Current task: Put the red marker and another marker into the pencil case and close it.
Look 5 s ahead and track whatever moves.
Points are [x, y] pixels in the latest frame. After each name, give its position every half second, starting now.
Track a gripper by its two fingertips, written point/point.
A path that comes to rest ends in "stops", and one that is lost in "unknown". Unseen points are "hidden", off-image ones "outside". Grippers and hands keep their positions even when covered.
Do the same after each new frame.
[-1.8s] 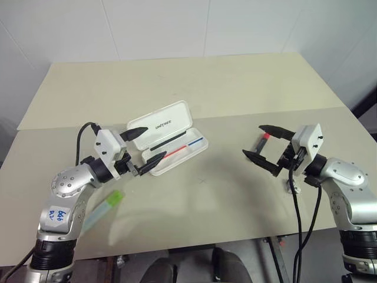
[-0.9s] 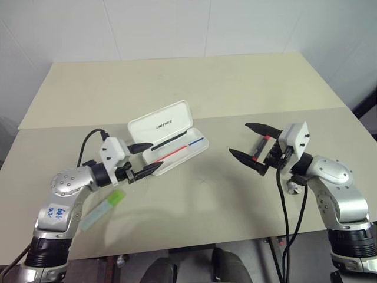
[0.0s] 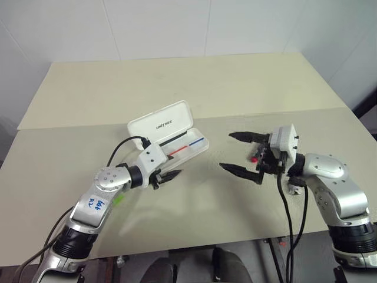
white pencil case: [168, 138] [168, 138] [175, 144] [184, 152] [193, 160] [196, 159] [198, 157] stops
left gripper: [174, 157]/[182, 170] [165, 160]/[174, 172] [168, 169]/[175, 179] [174, 180]/[178, 188] [180, 190]/[181, 196] [184, 185]/[187, 197] [188, 179]/[193, 199] [190, 175]/[195, 199] [192, 176]/[198, 200] [191, 172]/[198, 196] [192, 168]/[199, 193]
right gripper: [229, 135]/[219, 163] [238, 144]/[231, 173] [240, 143]/[233, 171] [239, 138]/[231, 167] [239, 133]/[230, 163] [237, 132]/[228, 163] [237, 131]/[226, 162] [235, 131]/[224, 161] [234, 129]/[223, 159] [236, 129]/[224, 157] [263, 134]/[244, 148]

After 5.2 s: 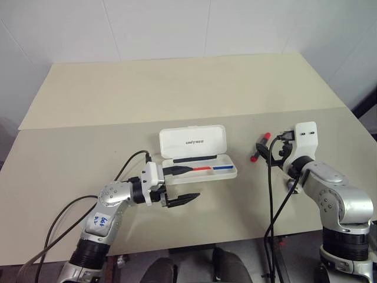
white pencil case: [196, 155] [195, 151] [191, 152] [190, 152] [190, 152] [190, 152] [188, 152] [188, 152] [189, 155] stops
red and black marker: [260, 147] [259, 147] [257, 146] [253, 143] [250, 141] [239, 127] [211, 114] [192, 139] [182, 164] [184, 167] [186, 170]
small grey and white figurine: [294, 187] hidden hidden hidden hidden hidden [286, 183] hidden hidden hidden hidden
left gripper: [194, 169]/[200, 193] [190, 149]/[196, 176] [181, 139]/[188, 167] [181, 136]/[189, 165] [182, 135]/[189, 164] [187, 138]/[195, 167] [188, 144]/[195, 172] [167, 145]/[177, 172] [154, 147]/[164, 173] stops
right gripper: [279, 136]/[256, 144] [268, 137]/[245, 144] [262, 143]/[245, 146] [257, 146]/[242, 147] [254, 147]/[244, 148] [245, 134]/[238, 137] [221, 120]/[215, 126] [204, 141]/[200, 148] [195, 162]/[193, 171] [196, 163]/[195, 172] [196, 164]/[197, 172]

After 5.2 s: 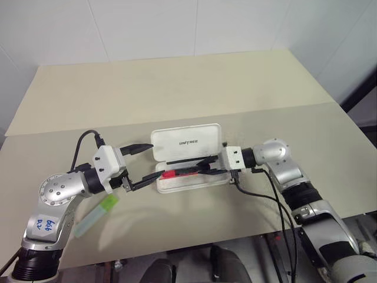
red and black marker: [187, 171] [191, 164] [192, 163] [193, 162] [196, 162] stops
green-capped highlighter: [95, 215] [93, 218] [92, 218] [93, 217] [97, 214] [101, 213] [104, 211] [117, 196] [146, 178] [169, 177] [184, 179]
small grey and white figurine: hidden hidden hidden [285, 182] [287, 183] [289, 184] [289, 185] [291, 186] [292, 187] hidden hidden
left gripper: [154, 145]/[165, 170] [152, 150]/[163, 175] [138, 160]/[149, 185] [116, 173]/[128, 196] [102, 188]/[115, 208] [100, 203]/[110, 217] [102, 208]/[109, 216] [114, 192]/[121, 202] [144, 173]/[148, 185] [169, 171]/[172, 184] [185, 173]/[187, 185]
right gripper: [196, 165]/[197, 172] [198, 152]/[200, 170] [201, 149]/[205, 175] [207, 150]/[212, 181] [211, 151]/[217, 185] [211, 150]/[218, 185] [211, 151]/[218, 186] [212, 154]/[219, 189] [215, 158]/[220, 192] [223, 162]/[226, 196] [229, 165]/[230, 198]

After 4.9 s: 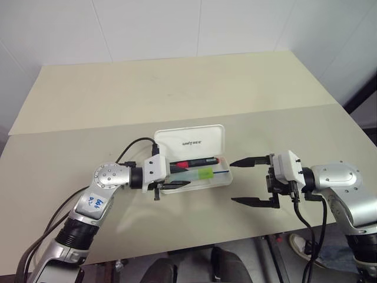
small grey and white figurine: hidden hidden hidden hidden hidden [290, 184] [293, 186] [291, 184] [290, 184] [287, 180] [273, 170]
left gripper: [188, 170]/[191, 182] [185, 170]/[188, 188] [184, 167]/[188, 192] [183, 161]/[188, 191] [180, 159]/[186, 192] [180, 160]/[187, 193] [182, 154]/[189, 188] [183, 149]/[189, 182] [185, 147]/[191, 180] [183, 148]/[190, 180] [181, 150]/[188, 181]
right gripper: [229, 165]/[230, 199] [229, 164]/[230, 197] [229, 163]/[229, 196] [232, 162]/[231, 194] [251, 162]/[246, 191] [272, 164]/[261, 189] [287, 168]/[266, 182] [306, 182]/[280, 190] [304, 180]/[279, 183] [293, 177]/[281, 179] [273, 166]/[268, 169]

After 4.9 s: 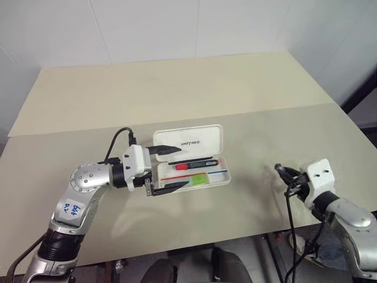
white pencil case: [191, 159] [191, 159] [190, 159] [190, 159] [191, 159] [191, 159] [191, 159] [191, 159] [191, 159] [192, 160] [193, 170]
small grey and white figurine: [282, 171] [236, 165] [220, 172] [220, 173] [220, 173] stops
left gripper: [181, 150]/[189, 182] [178, 149]/[185, 181] [169, 147]/[178, 180] [168, 147]/[178, 180] [166, 145]/[175, 177] [163, 143]/[172, 174] [154, 157]/[156, 164] [146, 147]/[146, 149] [148, 134]/[149, 136] [161, 136]/[163, 139] [183, 142]/[183, 144]
right gripper: [282, 167]/[276, 169] [234, 162]/[233, 167] [217, 169]/[217, 175] [218, 169]/[219, 175] [222, 157]/[223, 174] [228, 145]/[229, 175] [246, 139]/[244, 168] [243, 136]/[241, 166] [241, 134]/[239, 164] [240, 136]/[237, 166] [240, 130]/[235, 160]

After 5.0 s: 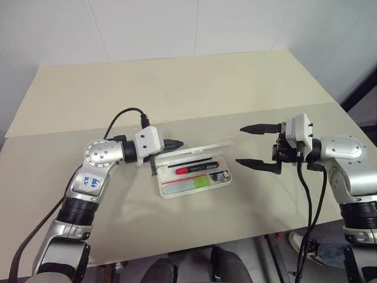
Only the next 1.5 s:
left gripper: [183, 142]/[183, 144] [192, 169]/[192, 171] [191, 168]/[191, 170] [174, 156]/[174, 157]

